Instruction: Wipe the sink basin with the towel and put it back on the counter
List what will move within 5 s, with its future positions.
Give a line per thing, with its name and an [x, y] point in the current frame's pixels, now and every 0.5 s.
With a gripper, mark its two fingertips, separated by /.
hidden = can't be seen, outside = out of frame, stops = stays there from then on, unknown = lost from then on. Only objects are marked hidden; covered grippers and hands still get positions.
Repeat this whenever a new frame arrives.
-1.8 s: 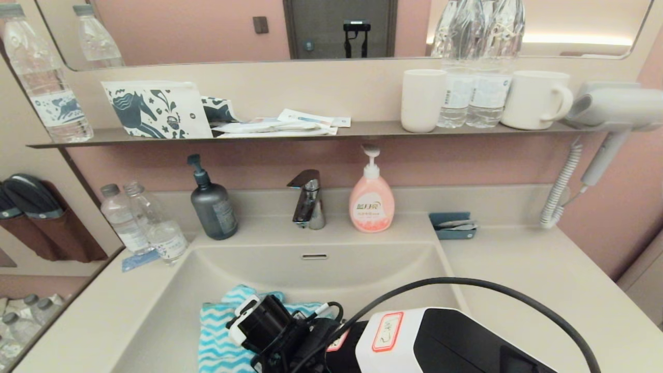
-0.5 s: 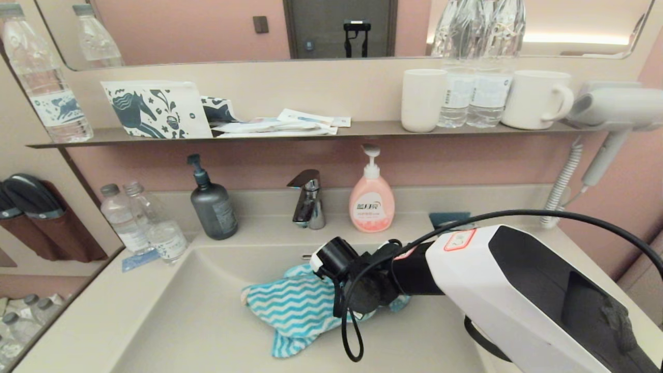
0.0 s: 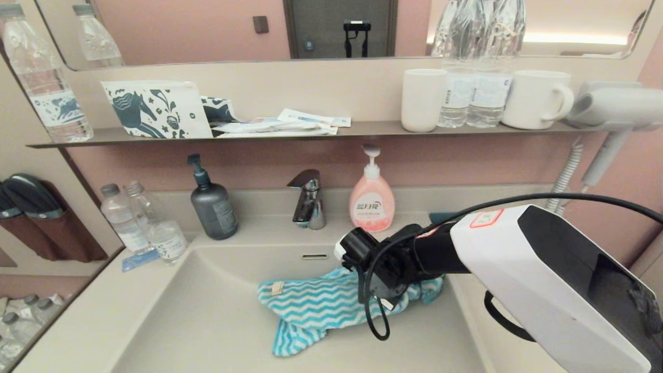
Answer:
blue and white zigzag towel: [341, 301] [346, 294] [325, 277] [355, 218] [385, 159] [473, 126] [601, 184] [624, 245] [610, 246] [591, 274] [577, 294]
robot's right gripper: [394, 275]/[397, 271] [392, 256]/[395, 252] [357, 226]/[362, 222] [355, 157]/[363, 154] [396, 89]/[405, 87] outside outside outside outside [632, 215]/[642, 213] [599, 247]/[607, 245]

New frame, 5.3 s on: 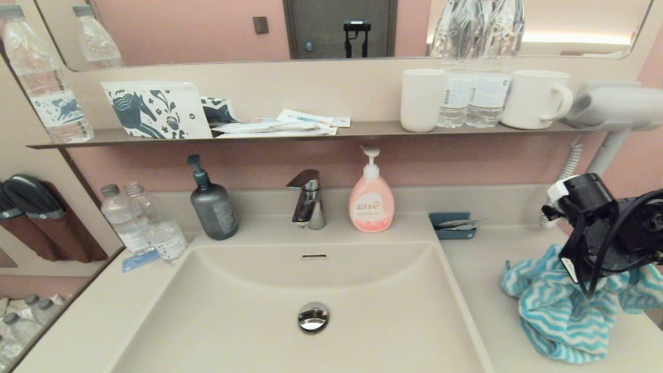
robot's right gripper: [585, 259]/[593, 257] [556, 273]/[562, 272] [538, 276]/[572, 266] [543, 270]/[596, 256] [560, 264]/[621, 251] [551, 254]/[610, 251] [561, 262]/[615, 272] [572, 259]/[622, 277] [592, 253]/[623, 265] [623, 270]/[624, 271] outside

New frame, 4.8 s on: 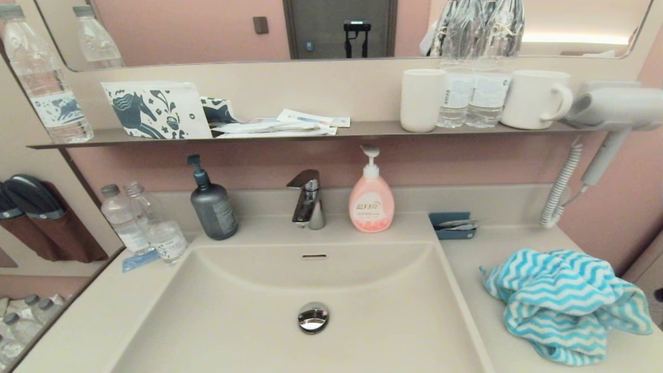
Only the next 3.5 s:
robot's right gripper: [654, 287]/[655, 287] outside outside outside outside outside outside outside

